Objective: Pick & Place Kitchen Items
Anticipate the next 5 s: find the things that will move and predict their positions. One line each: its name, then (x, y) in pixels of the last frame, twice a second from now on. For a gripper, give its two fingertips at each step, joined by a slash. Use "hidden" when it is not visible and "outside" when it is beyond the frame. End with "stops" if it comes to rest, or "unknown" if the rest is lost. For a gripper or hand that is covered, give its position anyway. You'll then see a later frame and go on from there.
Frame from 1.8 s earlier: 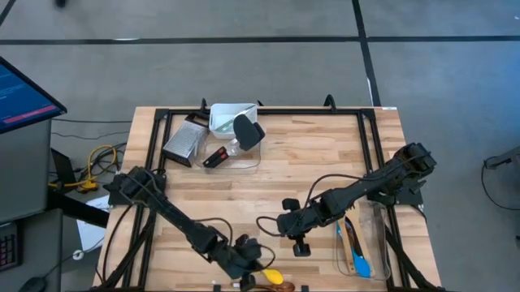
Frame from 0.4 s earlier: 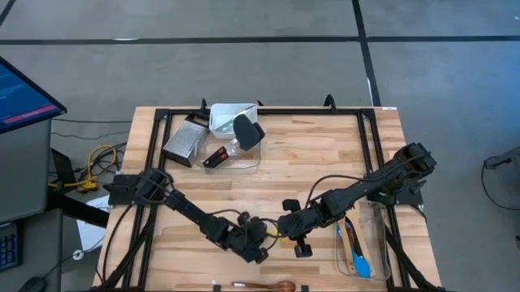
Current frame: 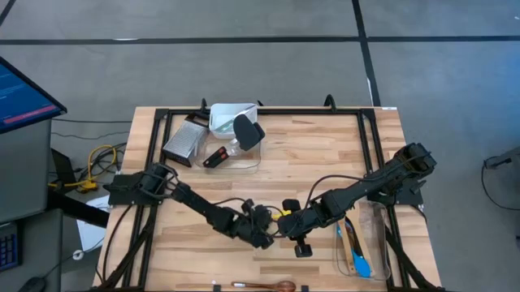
robot's left gripper: (269, 218)/(270, 218) (264, 212)/(264, 213) (247, 217)/(247, 217) (245, 216)/(245, 216) (241, 214)/(241, 214) (244, 216)/(244, 217) (244, 219)/(244, 219) (244, 218)/(244, 219) (245, 220)/(245, 220) (244, 219)/(244, 219) (247, 215)/(247, 215)
robot's right gripper: (283, 237)/(283, 237) (290, 233)/(290, 233) (285, 215)/(285, 215) (283, 206)/(283, 206) (280, 203)/(280, 203) stops

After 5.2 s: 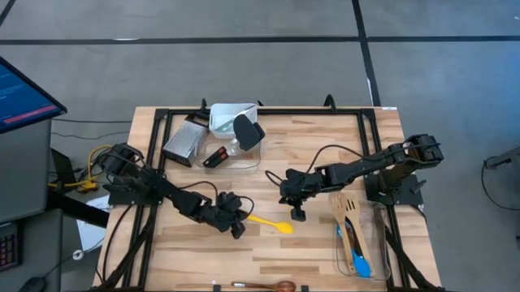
yellow plastic spoon: (266, 222) (267, 221) (267, 221) (267, 221) (267, 221) (267, 221) (267, 221) (268, 221) (269, 218) (272, 211) (279, 199)
robot's left gripper: (247, 215)/(247, 215) (244, 214)/(244, 214) (244, 214)/(244, 214) (244, 214)/(244, 214) (244, 215)/(244, 215) (244, 214)/(244, 214) (244, 214)/(244, 214) (244, 214)/(244, 215) (244, 214)/(244, 215) (244, 214)/(244, 214) (246, 200)/(246, 200)
robot's right gripper: (279, 203)/(279, 203) (279, 203)/(279, 203) (279, 203)/(279, 203) (279, 210)/(278, 204) (273, 214)/(273, 206) (274, 222)/(274, 212) (272, 219)/(272, 209) (274, 224)/(274, 214) (273, 223)/(273, 215) (273, 218)/(273, 217) (279, 203)/(279, 201)

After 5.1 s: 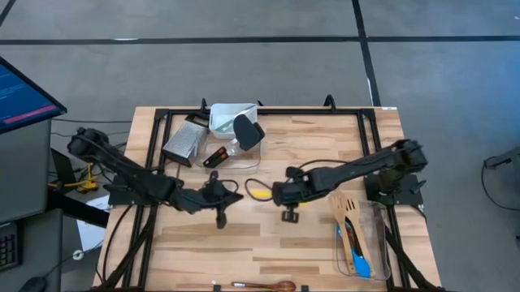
yellow plastic spoon: (280, 197) (312, 182) (331, 203) (345, 223) (352, 236) (355, 245) stops
robot's left gripper: (244, 196)/(244, 196) (238, 190)/(238, 190) (238, 182)/(238, 182) (241, 164)/(241, 164) (240, 157)/(240, 158) (240, 157)/(240, 157) (241, 158)/(241, 158) (242, 160)/(242, 160) (245, 168)/(245, 168) (245, 181)/(245, 181) (244, 191)/(244, 191)
robot's right gripper: (281, 199)/(281, 197) (312, 187)/(313, 186) (332, 207)/(334, 206) (344, 225)/(345, 224) (353, 239)/(354, 238) (355, 249)/(359, 244) (359, 248)/(366, 239) (349, 235)/(352, 230) (322, 240)/(322, 234) (307, 229)/(307, 224) (287, 212)/(287, 207)

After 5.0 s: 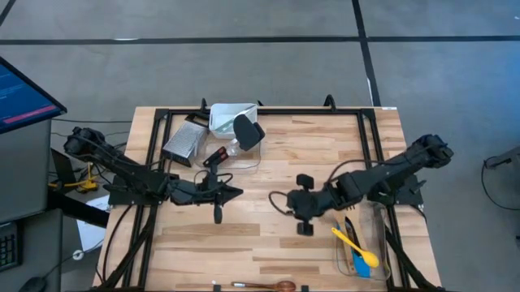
robot's left gripper: (244, 191)/(244, 191) (239, 198)/(239, 198) (233, 199)/(233, 199) (233, 203)/(233, 203) (227, 225)/(227, 225) (228, 254)/(228, 255) (246, 287)/(246, 287) (242, 290)/(242, 290) (241, 288)/(241, 288) outside (247, 281)/(247, 281)
robot's right gripper: (287, 212)/(287, 207) (278, 211)/(279, 206) (274, 235)/(274, 233) (287, 264)/(287, 264) (301, 277)/(301, 277) (296, 264)/(296, 264) (292, 260)/(292, 260) (290, 256)/(290, 256) (289, 251)/(289, 251) stops

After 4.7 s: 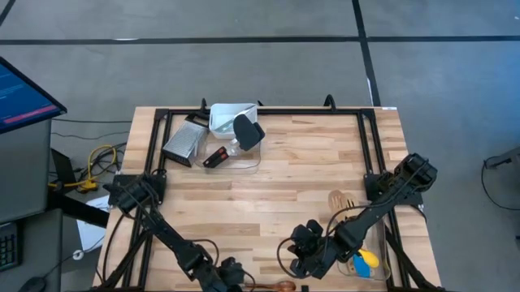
dark brown wooden spoon: (263, 286) (267, 277) (270, 272) (271, 270) (271, 269) (270, 268) (269, 265) (267, 259) (266, 254) (265, 242) (264, 229)
robot's left gripper: outside (252, 272)/(252, 272) (260, 259)/(260, 259) (258, 261)/(258, 261) (251, 256)/(251, 256) (251, 256)/(251, 256) (251, 256)/(251, 256) (252, 256)/(252, 256) (252, 256)/(252, 256) (251, 257)/(251, 257) (236, 226)/(237, 226)
robot's right gripper: (288, 249)/(288, 249) (288, 249)/(288, 249) (289, 250)/(289, 250) (282, 264)/(282, 264) (281, 286)/(281, 286) outside outside outside (281, 274)/(281, 274) (279, 250)/(279, 250) (278, 243)/(278, 243)

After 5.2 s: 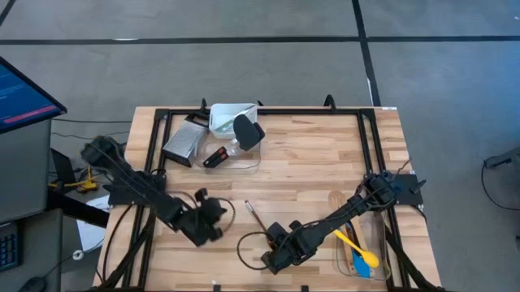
robot's left gripper: (227, 211)/(227, 211) (228, 209)/(228, 209) (241, 209)/(241, 209) (250, 208)/(249, 208) (251, 206)/(249, 209) (249, 207)/(244, 213) (249, 207)/(246, 212) (247, 210)/(246, 211) stops

